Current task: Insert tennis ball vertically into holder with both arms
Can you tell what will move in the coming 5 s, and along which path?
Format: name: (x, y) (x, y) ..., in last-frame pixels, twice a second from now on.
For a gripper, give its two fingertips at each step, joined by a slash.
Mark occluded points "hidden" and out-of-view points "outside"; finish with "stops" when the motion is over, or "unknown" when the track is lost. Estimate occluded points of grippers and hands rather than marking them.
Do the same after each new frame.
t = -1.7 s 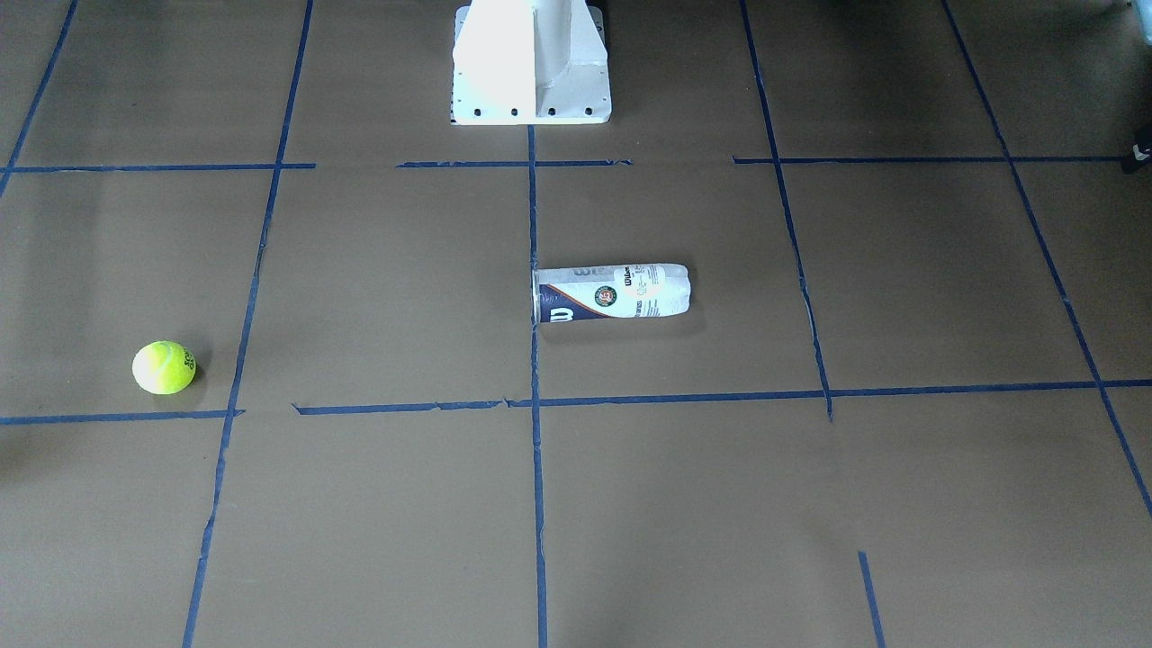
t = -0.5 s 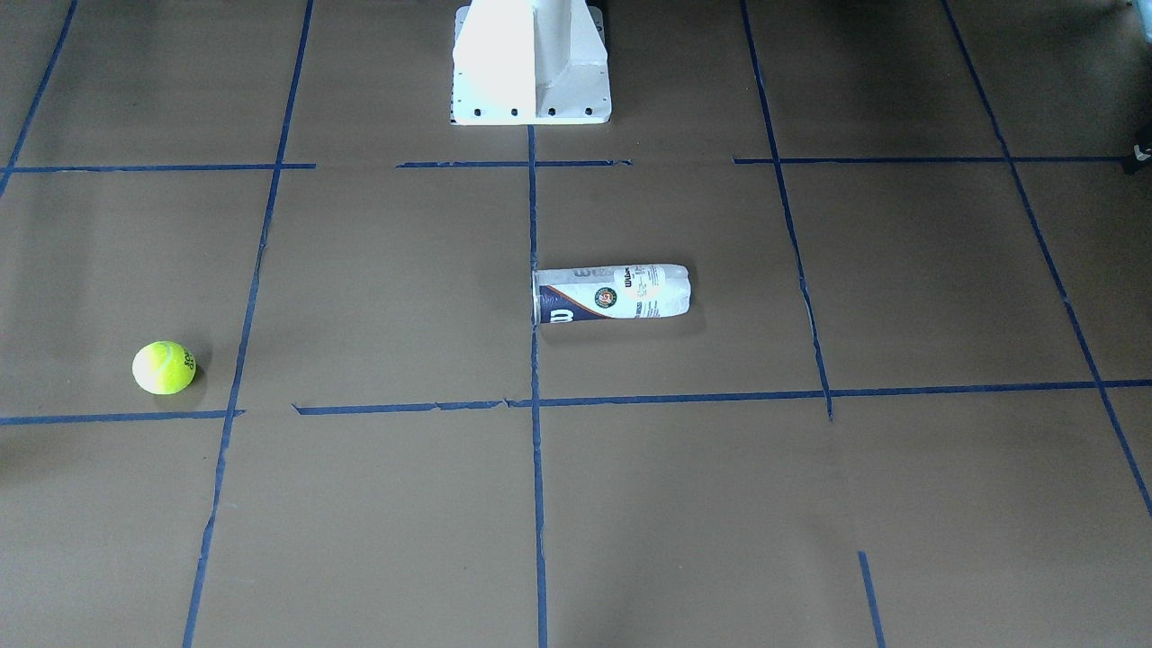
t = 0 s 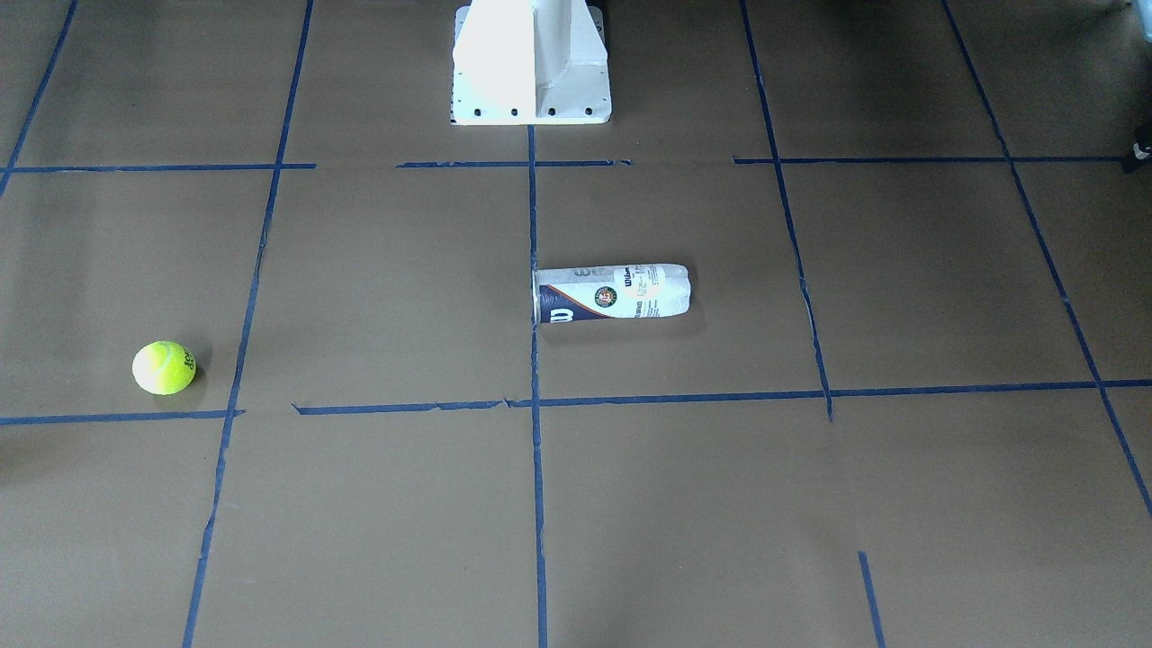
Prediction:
robot's left gripper: outside/(1129, 166) outside/(1114, 167) (1039, 245)/(973, 207) (805, 279)/(755, 227) (621, 283)/(591, 230) (555, 318)/(544, 266) (546, 304)/(541, 255) (551, 316)/(545, 268) (559, 326)/(552, 280) (564, 325)/(558, 281) (555, 331)/(550, 297)

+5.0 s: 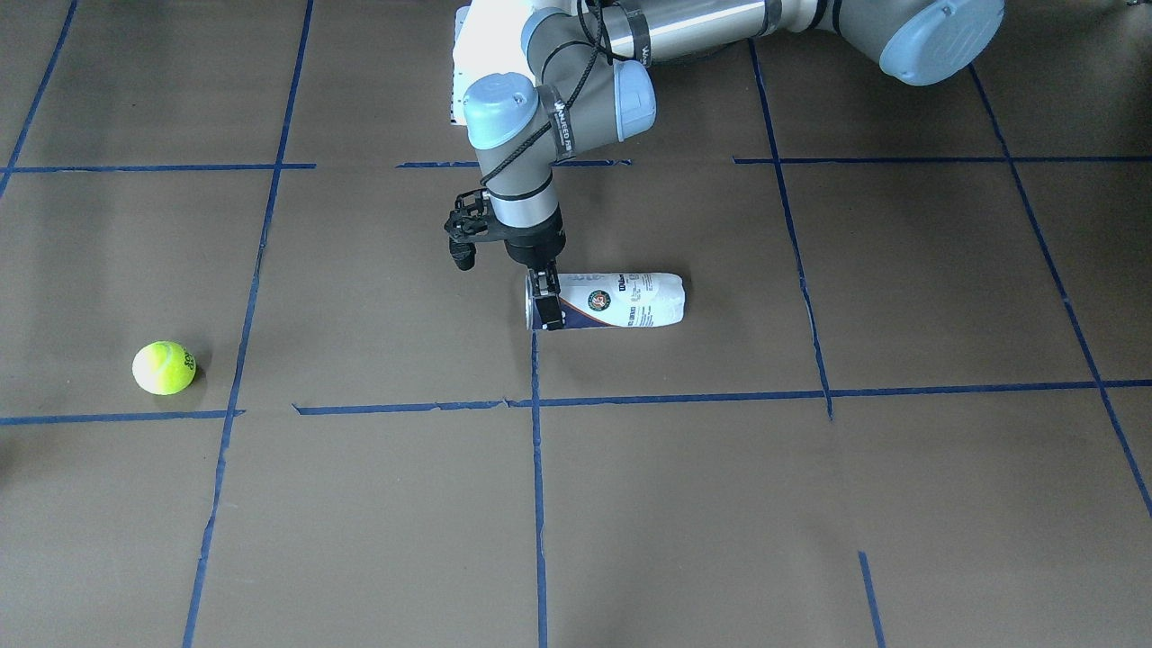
white tennis ball can: (605, 301) (572, 295) (538, 290) (505, 285) (510, 285) (517, 286) (517, 286) (522, 283) (525, 280) stops
yellow tennis ball: (164, 367) (164, 367) (164, 367) (164, 367) (164, 367) (164, 367) (168, 367) (196, 367) (229, 360) (306, 294) (396, 256)
robot's left gripper: (556, 330)/(552, 296) (498, 338)/(485, 307) (446, 322)/(415, 286) (498, 305)/(459, 265) (518, 296)/(477, 260) (524, 300)/(483, 263) (524, 299)/(482, 262) (526, 299)/(485, 262) (532, 294)/(491, 258) (533, 285)/(489, 247) (538, 286)/(492, 248)
robot's right gripper: outside outside (92, 303)/(11, 322) (178, 329)/(96, 347) (184, 335)/(103, 352) (190, 352)/(113, 368) (204, 362)/(135, 378) (208, 367)/(155, 379) (265, 359)/(214, 373) (343, 288)/(290, 300) (444, 225)/(391, 236)

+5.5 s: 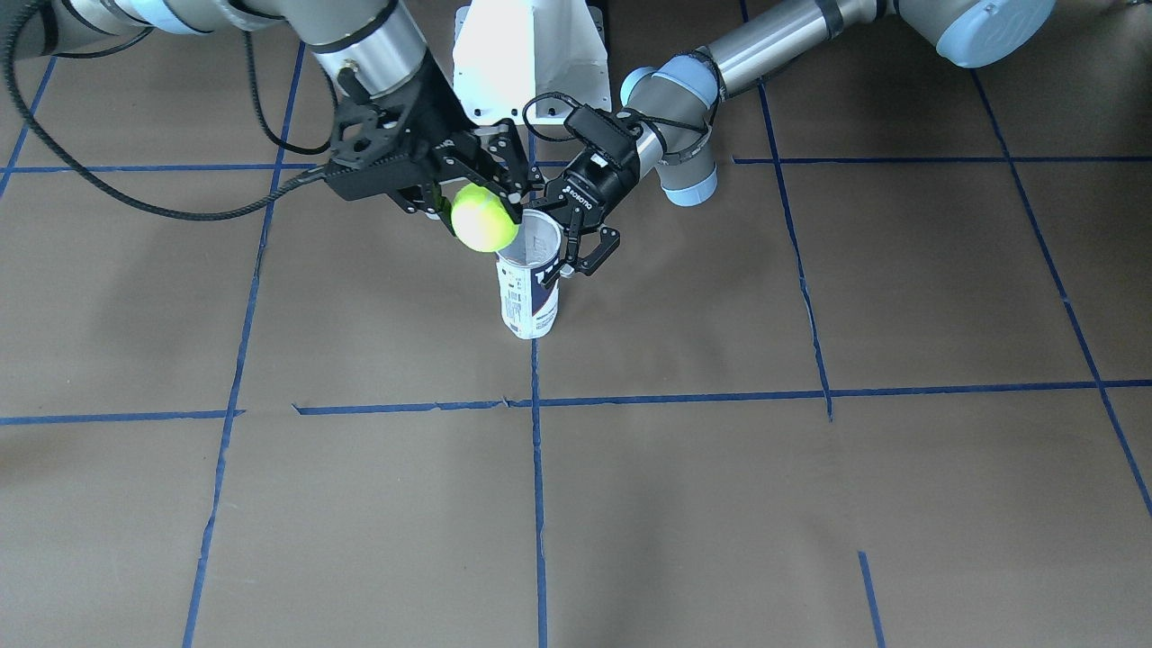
yellow tennis ball: (484, 218) (519, 221) hidden hidden hidden hidden hidden hidden hidden hidden hidden
robot's right gripper: (518, 218)/(464, 230) (552, 224)/(498, 235) (562, 220)/(503, 233) (569, 207)/(493, 224) (447, 252)/(368, 269) (174, 392)/(79, 409) outside outside outside outside outside

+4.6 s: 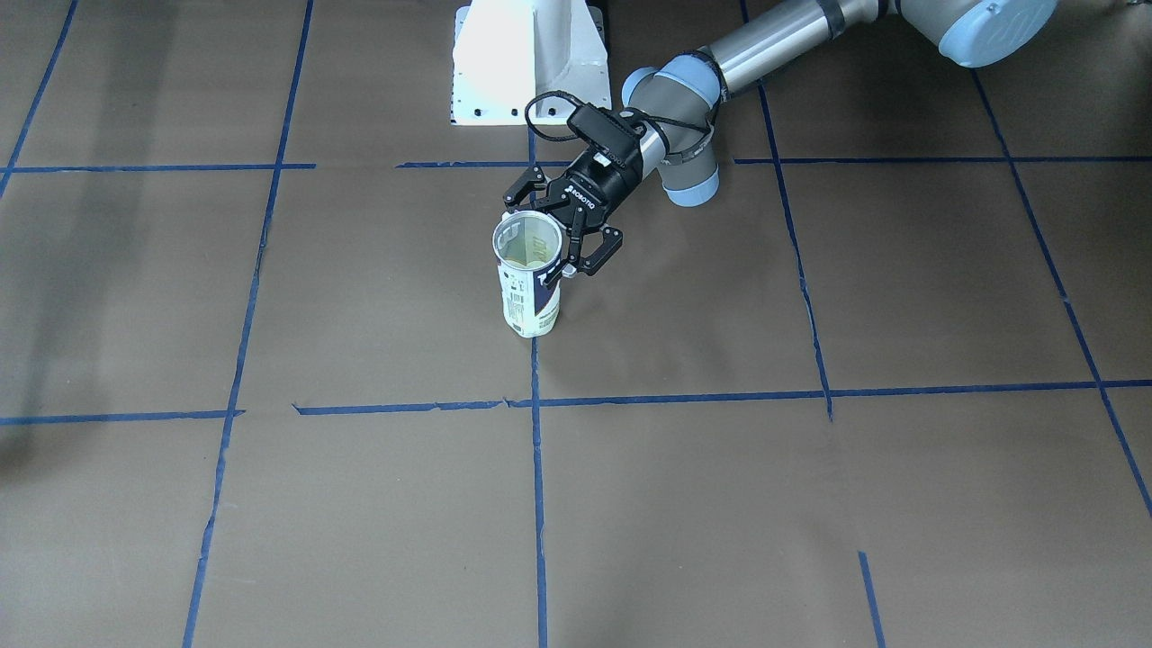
yellow tennis ball: hidden hidden (185, 349) (323, 292) (460, 235) (524, 212) (524, 229) (525, 259) (526, 275) stops
robot's left gripper: (541, 288)/(495, 250) (540, 287)/(494, 249) (539, 286)/(494, 248) (538, 286)/(493, 248) (538, 286)/(492, 248) (538, 286)/(493, 248) (538, 285)/(492, 247) (538, 285)/(492, 246) (540, 276)/(486, 230) (546, 242)/(489, 190) (591, 237)/(527, 182)
robot's right gripper: outside outside (257, 321)/(206, 329) (467, 231)/(417, 237) (546, 206)/(497, 213) (554, 213)/(505, 219) (560, 212)/(495, 220) (553, 214)/(481, 222) (510, 240)/(437, 245) (488, 256)/(413, 260) (405, 299)/(329, 303)

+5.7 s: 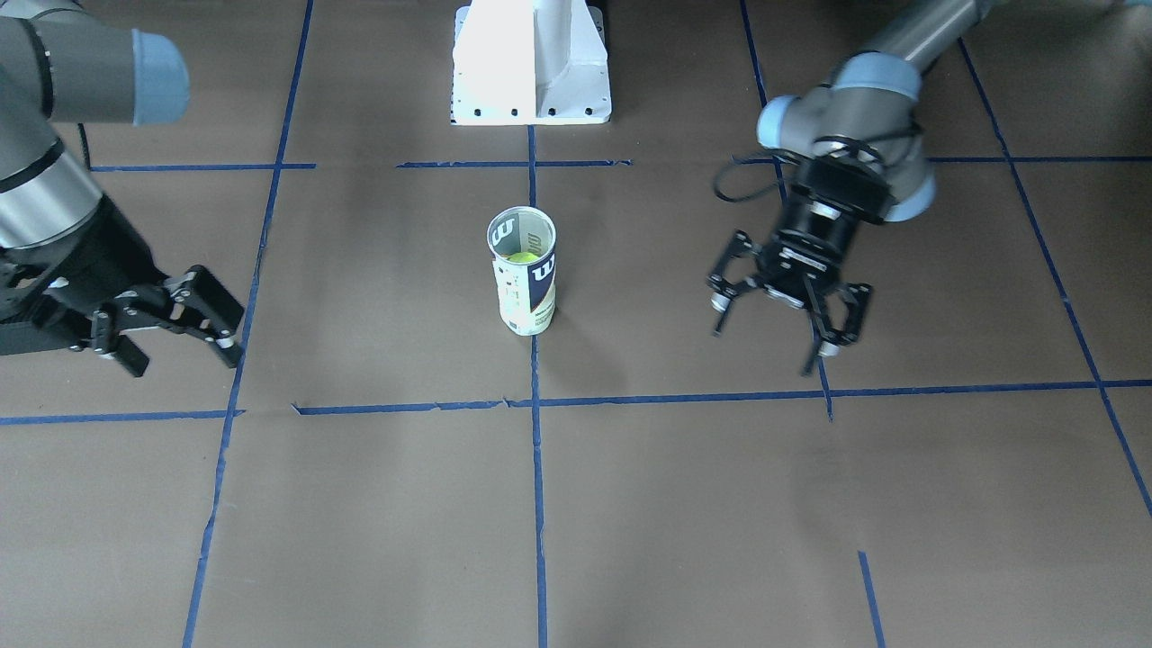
robot's left gripper: (799, 374)/(717, 338) (1018, 423)/(933, 394) outside/(1138, 369) outside outside outside outside outside outside outside outside
robot's right gripper: (236, 362)/(150, 371) (66, 401)/outside outside outside outside outside stops

